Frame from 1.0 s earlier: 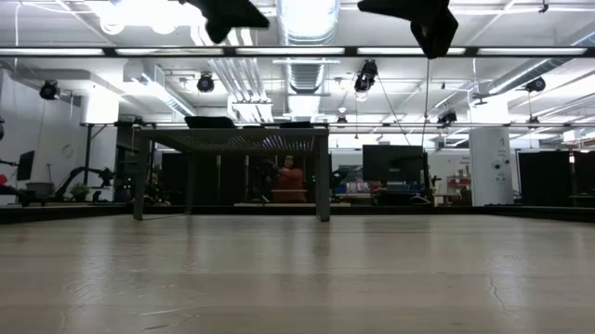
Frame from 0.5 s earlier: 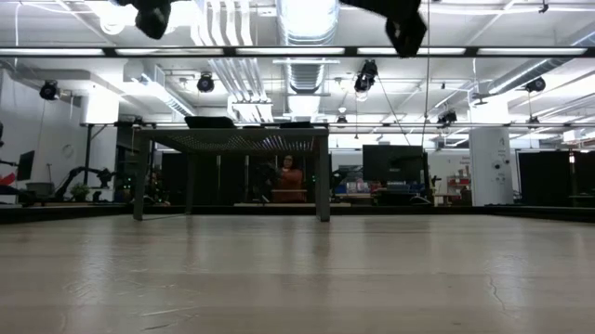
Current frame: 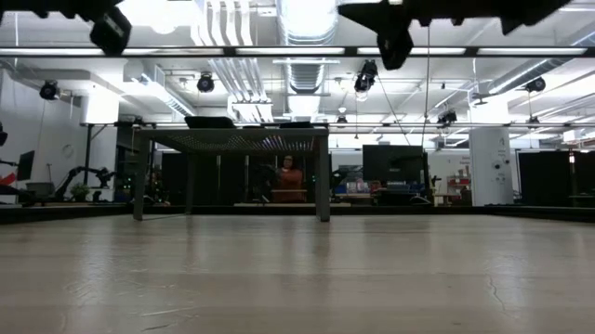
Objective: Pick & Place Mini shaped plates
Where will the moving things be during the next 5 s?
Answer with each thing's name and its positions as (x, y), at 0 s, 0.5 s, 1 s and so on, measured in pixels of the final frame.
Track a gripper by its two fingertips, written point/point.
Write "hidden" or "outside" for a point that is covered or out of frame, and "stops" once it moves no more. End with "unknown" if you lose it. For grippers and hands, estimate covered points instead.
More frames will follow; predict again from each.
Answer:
robot's left gripper: outside (137, 29)/(137, 28) (143, 42)/(143, 41) (153, 80)/(152, 79) (154, 91)/(153, 91) stops
robot's right gripper: outside/(333, 12) (412, 9)/(401, 34) (468, 17)/(451, 41) (483, 24)/(463, 46) (475, 53)/(460, 70) (474, 59)/(459, 75) stops

